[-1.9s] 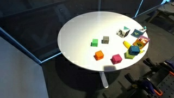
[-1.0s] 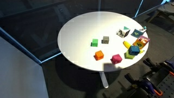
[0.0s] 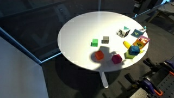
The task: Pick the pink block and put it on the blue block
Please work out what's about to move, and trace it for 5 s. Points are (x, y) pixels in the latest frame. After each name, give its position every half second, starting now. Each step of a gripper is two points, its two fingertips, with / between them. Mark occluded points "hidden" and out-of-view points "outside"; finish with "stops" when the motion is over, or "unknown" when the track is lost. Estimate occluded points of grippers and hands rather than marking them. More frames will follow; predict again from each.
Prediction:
gripper: (150, 9)/(136, 14) (146, 21)/(132, 25) (142, 30)/(129, 35) (142, 32)/(129, 37) (142, 34)/(128, 39) (136, 42)/(124, 47) (130, 49)/(120, 53) (128, 53)/(118, 57) (126, 55)/(116, 59) (123, 55)/(114, 59) (121, 55)/(112, 60)

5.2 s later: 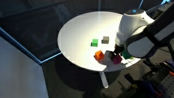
pink block: (117, 59) (118, 58) (119, 58) (119, 55) (123, 50) (130, 44) (135, 42) (138, 43) (140, 44) (140, 45) (139, 46)
gripper: (121, 56)/(112, 60) (119, 57)/(114, 60) (121, 56)/(116, 59) (122, 53)/(116, 56) (125, 49)/(119, 51) (132, 42)/(125, 45) (140, 40)/(133, 42) (145, 42)/(138, 44) (145, 43)/(137, 44) (143, 44)/(135, 45) (142, 46)/(135, 47)

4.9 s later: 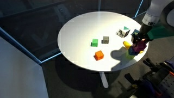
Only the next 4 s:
gripper: (142, 45)/(135, 46) (145, 45)/(133, 47) (145, 44)/(133, 46) (150, 41)/(136, 44) (152, 38)/(141, 44) (158, 38)/(149, 46) (165, 32)/(156, 40) outside/(163, 36) outside/(163, 36)

